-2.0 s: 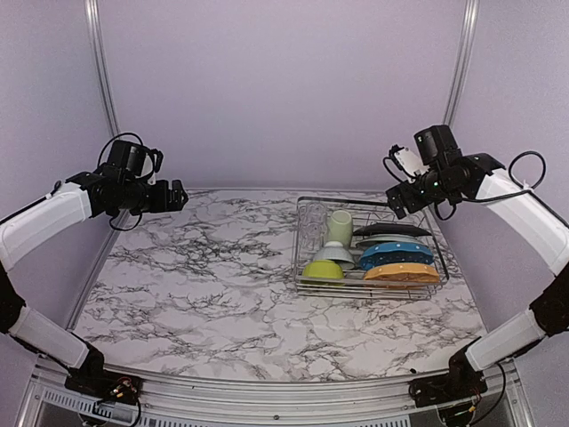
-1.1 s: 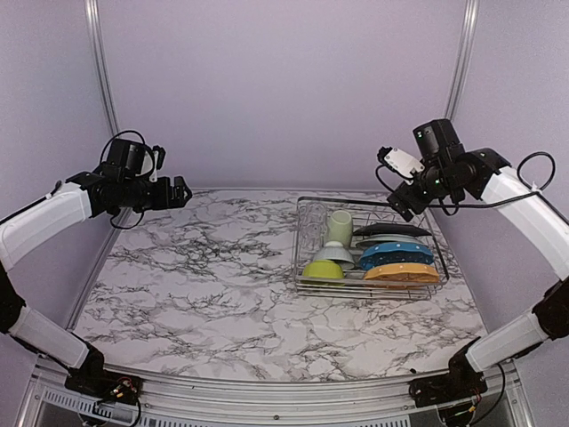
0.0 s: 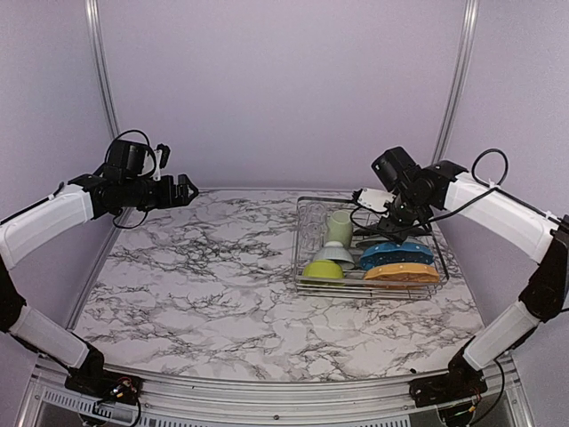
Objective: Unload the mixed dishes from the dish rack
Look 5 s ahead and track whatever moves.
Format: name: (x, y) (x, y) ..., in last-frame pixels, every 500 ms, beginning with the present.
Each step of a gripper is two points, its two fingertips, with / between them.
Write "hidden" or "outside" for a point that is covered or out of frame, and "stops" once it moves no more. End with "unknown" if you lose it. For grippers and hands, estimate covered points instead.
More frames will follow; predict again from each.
black square floral plate: (391, 238) (391, 238) (391, 238) (391, 238) (392, 238) (392, 236) (391, 225) (386, 213) (377, 181) (347, 157) (297, 162)
robot's left gripper: (169, 198)/(198, 193) (169, 198)/(198, 194) (169, 196)/(198, 193) (164, 195)/(194, 193) (162, 193)/(193, 191) (162, 192)/(193, 190) (163, 192)/(194, 189) (164, 190)/(194, 187) (165, 183)/(195, 179) (173, 174)/(200, 170) (188, 178)/(207, 179)
robot's right gripper: (386, 235)/(397, 212) (394, 234)/(400, 217) (393, 231)/(397, 217) (391, 226)/(393, 218) (397, 219)/(397, 216) (399, 213)/(399, 211) (404, 198)/(404, 196) (400, 189)/(400, 188) (399, 159)/(400, 158) (369, 144)/(370, 144) (330, 152)/(331, 152)

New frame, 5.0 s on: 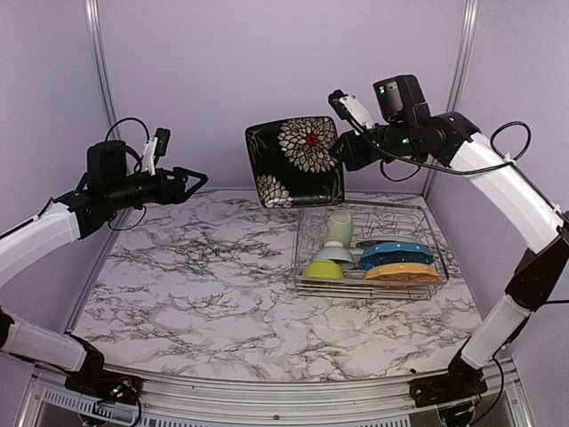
black square floral plate: (296, 162) (284, 170) (271, 178) (263, 187) (242, 200) (219, 216) (216, 247) (220, 248) (229, 250) (235, 253) (236, 254)
robot's left gripper: (188, 178)/(207, 179) (213, 193)/(227, 196) (228, 192)/(234, 192) (233, 194)/(234, 194) (217, 205)/(218, 205) (189, 232)/(190, 231) (192, 248)/(193, 248) (197, 250)/(197, 249) (211, 251)/(211, 251) (211, 259)/(217, 256) (197, 254)/(221, 248)
robot's right gripper: (330, 152)/(331, 152) (305, 168)/(306, 168) (300, 170)/(301, 170) (294, 164)/(304, 163) (314, 138)/(341, 138) (335, 136)/(363, 133) (334, 150)/(361, 145) (331, 160)/(358, 154) (329, 168)/(354, 162) (333, 167)/(358, 162) (346, 173)/(373, 163)

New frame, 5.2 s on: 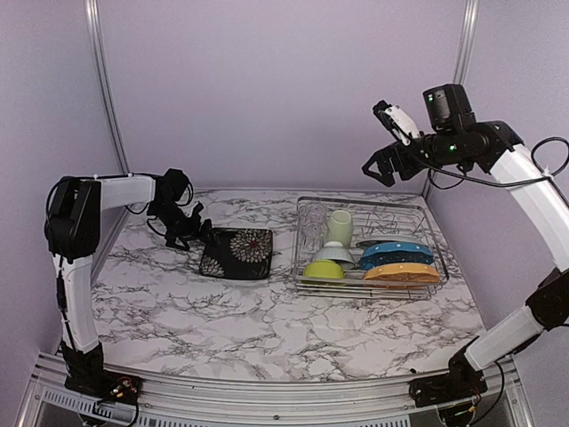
pale green flower plate: (391, 246) (391, 246) (391, 246) (391, 246) (391, 246) (392, 246) (394, 245) (398, 244) (399, 242) (399, 236) (394, 221)
robot's left gripper: (189, 249)/(214, 245) (186, 230)/(212, 227) (184, 230)/(210, 227) (185, 228)/(211, 225) (187, 227)/(212, 223) (189, 230)/(214, 226) (192, 225)/(217, 222) (195, 222)/(219, 218) stops
robot's right gripper: (363, 171)/(390, 155) (375, 205)/(398, 178) (365, 231)/(382, 200) (363, 241)/(374, 214) (369, 249)/(375, 228) (378, 240)/(382, 227) (386, 239)/(389, 230) (399, 235)/(400, 232) (402, 230)/(403, 228) (403, 220)/(403, 218) (397, 200)/(398, 198)

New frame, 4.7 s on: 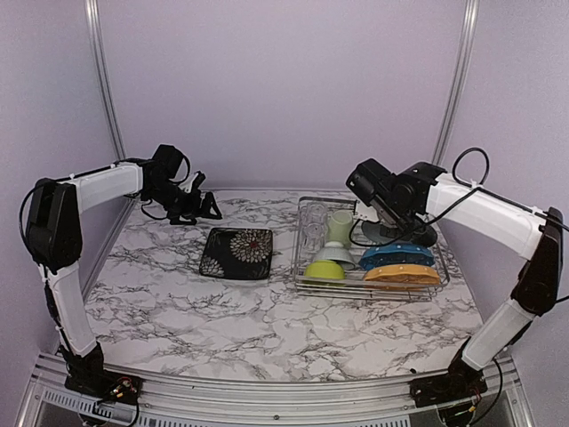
pale green flower plate: (398, 232) (389, 211) (365, 165) (308, 161) (271, 164) (265, 155) (269, 154) (263, 161) (243, 188) (239, 232) (239, 242)
robot's left gripper: (195, 223)/(220, 217) (192, 212)/(217, 207) (186, 169)/(209, 164) (196, 160)/(214, 158) (214, 167)/(226, 167) (223, 173)/(230, 172) (230, 163)/(231, 163) (232, 177)/(233, 176) (211, 203)/(211, 202) (210, 238)/(210, 238) (210, 248)/(211, 248)
robot's right gripper: (402, 215)/(403, 214) (397, 195)/(397, 193) (384, 154)/(385, 153) (334, 151)/(335, 150) (306, 161)/(307, 161) (299, 153)/(300, 152) (304, 154)/(305, 154) (304, 136)/(328, 140) (322, 136)/(354, 134) (341, 137)/(375, 133) (340, 141)/(373, 136)

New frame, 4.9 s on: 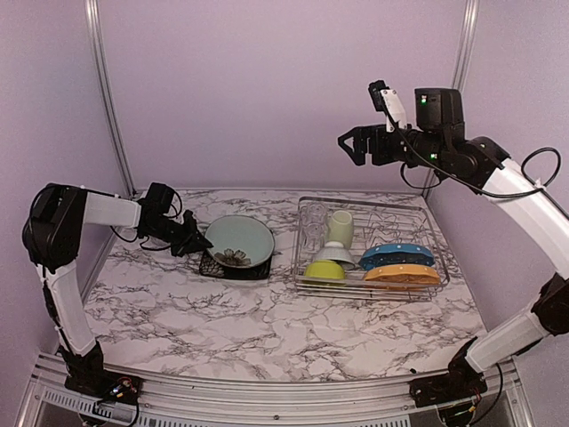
robot's left gripper: (210, 247)/(211, 246) (209, 252)/(211, 250) (205, 256)/(215, 248) (197, 253)/(219, 244) (185, 235)/(214, 230) (186, 225)/(215, 220) (186, 224)/(215, 219) (190, 221)/(218, 214) (192, 219)/(220, 212) stops
robot's right gripper: (340, 140)/(373, 136) (340, 142)/(373, 136) (339, 145)/(372, 138) (349, 153)/(383, 145) (363, 171)/(396, 156) (375, 193)/(401, 174) (390, 241)/(409, 214) (401, 256)/(412, 230) (401, 256)/(407, 236) (398, 256)/(401, 239) (396, 253)/(397, 243)

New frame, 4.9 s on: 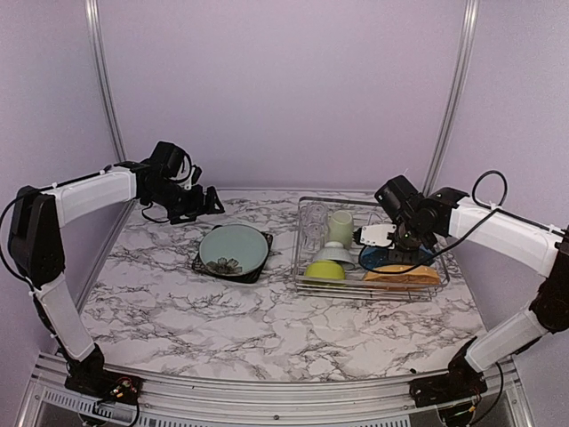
blue polka-dot plate: (397, 257) (397, 257) (398, 253) (397, 237) (385, 206) (354, 179) (313, 174) (297, 170) (292, 169) (291, 171) (282, 179)
robot's left gripper: (196, 219)/(223, 211) (197, 222)/(224, 214) (198, 219)/(225, 211) (197, 218)/(225, 211) (198, 206)/(225, 198) (193, 175)/(216, 167) (216, 169)/(232, 165) (236, 187)/(247, 181) (248, 193)/(255, 188) (255, 185)/(256, 184) (254, 196)/(255, 195)
robot's right gripper: (396, 254)/(397, 242) (398, 251)/(398, 243) (399, 242)/(399, 234) (398, 231)/(398, 223) (395, 201)/(397, 192) (363, 166)/(369, 160) (327, 163)/(333, 160) (316, 167)/(322, 167) (314, 163)/(319, 163) (313, 165)/(319, 165) (316, 163)/(327, 165)

